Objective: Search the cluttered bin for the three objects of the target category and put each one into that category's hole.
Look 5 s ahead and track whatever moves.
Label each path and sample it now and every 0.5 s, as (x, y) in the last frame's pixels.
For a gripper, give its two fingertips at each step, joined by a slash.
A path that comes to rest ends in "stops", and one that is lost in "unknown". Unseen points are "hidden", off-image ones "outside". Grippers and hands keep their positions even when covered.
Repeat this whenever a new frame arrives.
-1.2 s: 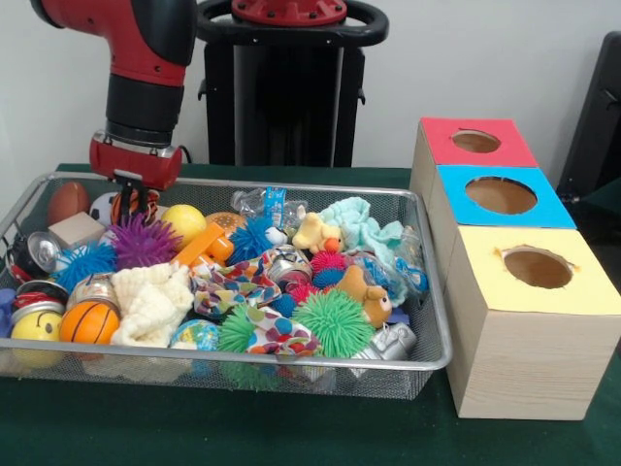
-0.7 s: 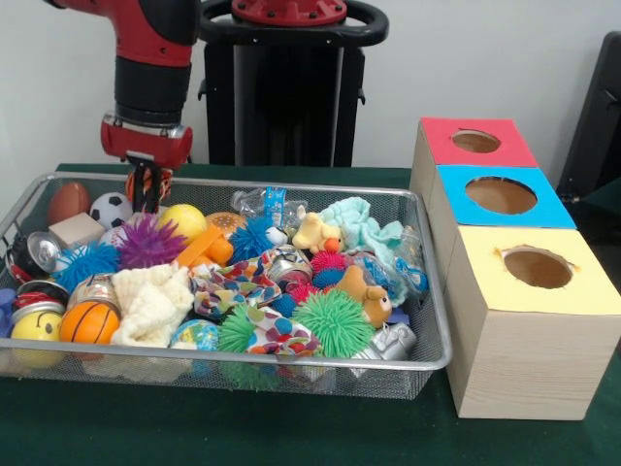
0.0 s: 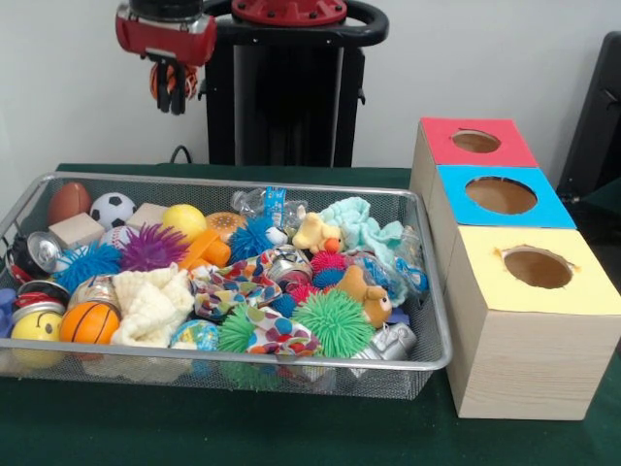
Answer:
orange striped plush tiger: (174, 83) (211, 67) (289, 127) (326, 131) (337, 85) (362, 28) (426, 27) (436, 47) (420, 63) stops
gripper: (166, 114)/(166, 114) (208, 101)/(208, 101) (292, 166)/(292, 166) (334, 179)/(334, 179) (326, 104)/(326, 104) (357, 51)/(357, 51) (435, 58)/(435, 58) (438, 78)/(438, 78) (418, 94)/(418, 94) (406, 91)/(406, 91) (414, 89)/(414, 89)

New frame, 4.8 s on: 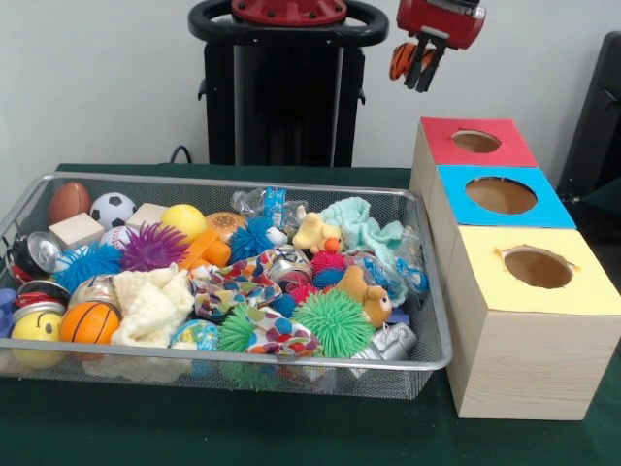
orange striped plush tiger: (413, 62) (419, 64) (424, 70) (422, 73) (415, 67) (416, 67) (406, 80) (403, 93) (422, 93) (434, 87) (431, 86)
wooden sorting box with three holes: (510, 275) (510, 275) (510, 275) (510, 275) (510, 275) (510, 275) (510, 275) (510, 275) (519, 271) stops
gripper: (411, 89)/(411, 89) (419, 91)/(419, 91) (422, 97)/(422, 97) (420, 100)/(420, 100) (413, 94)/(413, 94) (414, 94)/(414, 94) (409, 106)/(409, 106) (387, 121)/(387, 121) (419, 125)/(419, 125) (433, 119)/(433, 119) (429, 120)/(429, 120)

